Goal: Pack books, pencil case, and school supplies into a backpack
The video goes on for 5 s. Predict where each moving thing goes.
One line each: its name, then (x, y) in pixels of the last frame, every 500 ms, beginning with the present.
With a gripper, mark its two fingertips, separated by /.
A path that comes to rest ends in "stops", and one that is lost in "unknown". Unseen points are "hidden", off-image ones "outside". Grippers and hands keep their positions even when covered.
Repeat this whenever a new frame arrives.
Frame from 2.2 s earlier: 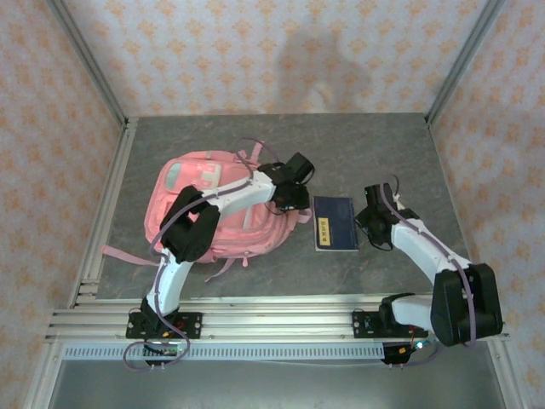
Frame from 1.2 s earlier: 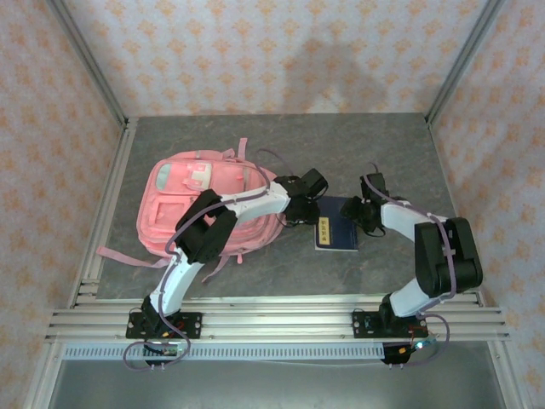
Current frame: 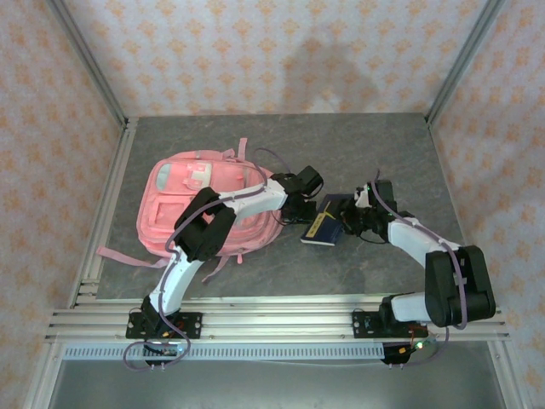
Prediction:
dark blue book with yellow label: (328, 220) (337, 201) (346, 180) (354, 162) (355, 162) (356, 163) (356, 163) (355, 163) (353, 163) (352, 163) (329, 169)
robot's left gripper: (311, 224)/(312, 224) (309, 224)/(311, 224) (305, 192)/(320, 184) (314, 189)/(325, 178) (312, 187)/(323, 177) (328, 176)/(339, 167) (327, 179)/(339, 172) (327, 179)/(339, 171) (324, 183)/(339, 175) (326, 180)/(338, 172) (327, 171)/(327, 171)
robot's right gripper: (321, 213)/(328, 218) (330, 219)/(331, 220) (347, 184)/(348, 185) (346, 165)/(346, 167) (346, 167)/(346, 169) (347, 167)/(346, 169) (349, 166)/(349, 168) (347, 166)/(347, 168) (347, 167)/(347, 168) (344, 167)/(344, 168) (341, 165)/(341, 172)

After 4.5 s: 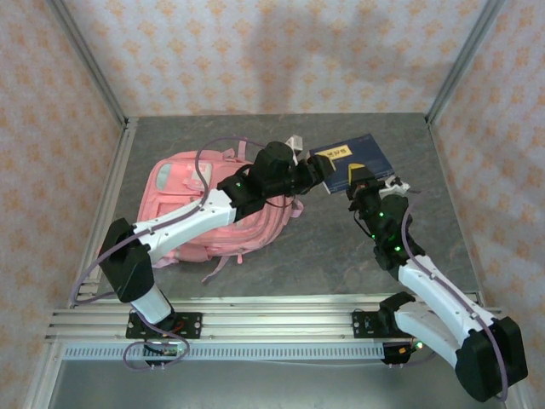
dark blue book with yellow label: (352, 163) (327, 170) (303, 177) (278, 184) (288, 185) (302, 186) (324, 195) (331, 205) (333, 207) (325, 202) (310, 195)
robot's left gripper: (328, 177)/(338, 170) (323, 172)/(323, 172) (278, 168)/(278, 168) (258, 188)/(258, 188) (264, 189)/(264, 189) (258, 188)/(264, 187) (239, 187)/(256, 186) (247, 191)/(261, 190) (255, 191)/(255, 191) (240, 172)/(240, 172) (241, 169)/(241, 169)
robot's right gripper: (344, 167)/(344, 168) (338, 166)/(339, 175) (331, 187)/(345, 194) (316, 188)/(321, 189) (308, 192)/(309, 193) (314, 190)/(314, 190) (345, 200)/(345, 201) (345, 206)/(346, 206) (346, 206)/(347, 206) (341, 201)/(342, 201) (332, 195)/(332, 195)

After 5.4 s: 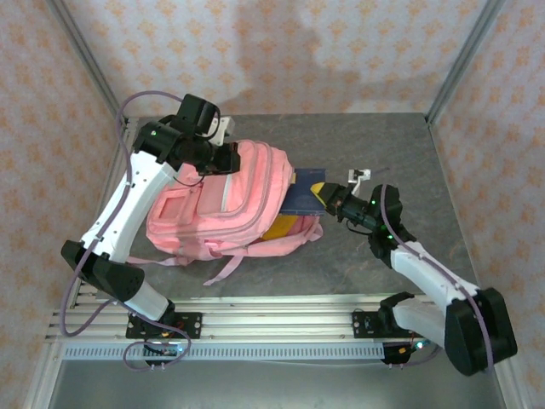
pink backpack: (226, 202) (228, 199) (229, 198) (229, 197) (230, 195) (230, 195) (233, 198) (236, 204) (237, 210) stops
robot's left gripper: (243, 167)/(243, 167) (248, 161)/(248, 161) (252, 159)/(252, 159) (248, 154)/(248, 154) (237, 152)/(237, 152) (236, 151)/(236, 151) (241, 157)/(241, 157) (277, 191)/(278, 191) (233, 196)/(245, 195) (226, 220)/(239, 219) (265, 222)/(277, 224)
robot's right gripper: (309, 194)/(309, 194) (261, 195)/(261, 196) (225, 200)/(226, 201) (224, 196)/(233, 200) (244, 193)/(251, 198) (263, 186)/(266, 188) (299, 171)/(308, 176) (314, 185)/(330, 188) (298, 197)/(314, 197) (288, 243)/(300, 236) (289, 249)/(299, 243)

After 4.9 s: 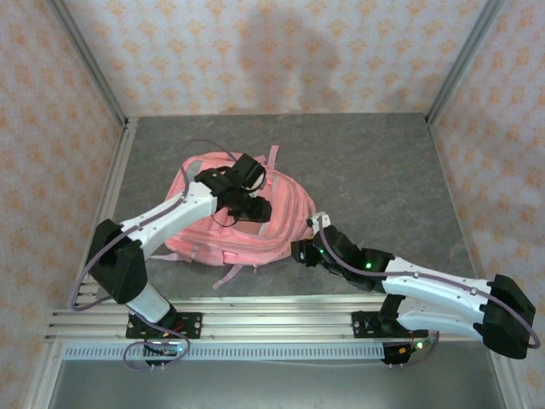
pink backpack: (237, 210) (237, 210) (236, 208) (235, 204) (233, 200) stops
robot's left gripper: (260, 218)/(271, 219) (272, 218)/(283, 220) (277, 216)/(277, 216) (265, 183)/(265, 183) (264, 177)/(264, 177) (264, 175)/(264, 175) (266, 176)/(266, 176) (254, 175)/(263, 171) (205, 222)/(214, 214) (204, 246)/(213, 236) (197, 238)/(206, 229)
robot's right gripper: (288, 250)/(298, 243) (291, 248)/(301, 242) (290, 249)/(299, 242) (276, 256)/(287, 242) (269, 261)/(279, 246) (257, 252)/(268, 239) (262, 241)/(262, 241) stops

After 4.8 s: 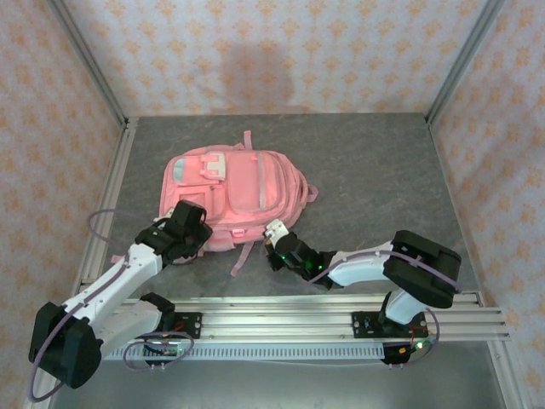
pink backpack: (232, 199) (231, 193) (261, 189) (276, 188) stops
robot's left gripper: (201, 240)/(209, 231) (193, 234)/(201, 225) (202, 207)/(211, 199) (217, 208)/(227, 199) (238, 227)/(246, 221) (241, 228)/(249, 223) (253, 226)/(255, 225) (255, 222)/(255, 222) (253, 221)/(253, 221) (236, 213)/(245, 209) (238, 245)/(249, 235)
robot's right gripper: (263, 246)/(263, 246) (276, 234)/(276, 234) (266, 247)/(266, 247) (254, 257)/(254, 257) (253, 255)/(253, 255) (253, 254)/(253, 254) (255, 253)/(255, 253) (262, 251)/(262, 251) (274, 249)/(274, 249) (273, 249)/(273, 249) (267, 251)/(267, 251)

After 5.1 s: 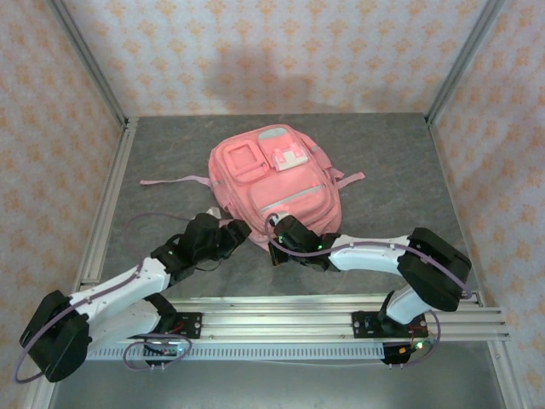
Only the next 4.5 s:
robot's left gripper: (244, 241)/(254, 232) (257, 239)/(266, 230) (256, 231)/(259, 228) (241, 226)/(248, 220) (262, 232)/(269, 227) (266, 227)/(266, 227) (256, 222)/(256, 222) (242, 220)/(242, 220) (239, 224)/(246, 220) (260, 240)/(270, 230)
robot's right gripper: (266, 250)/(266, 250) (266, 250)/(266, 250) (270, 250)/(270, 250) (277, 249)/(277, 249) (276, 249)/(276, 249) (276, 247)/(276, 247) (279, 245)/(279, 245) (287, 246)/(287, 246) stops

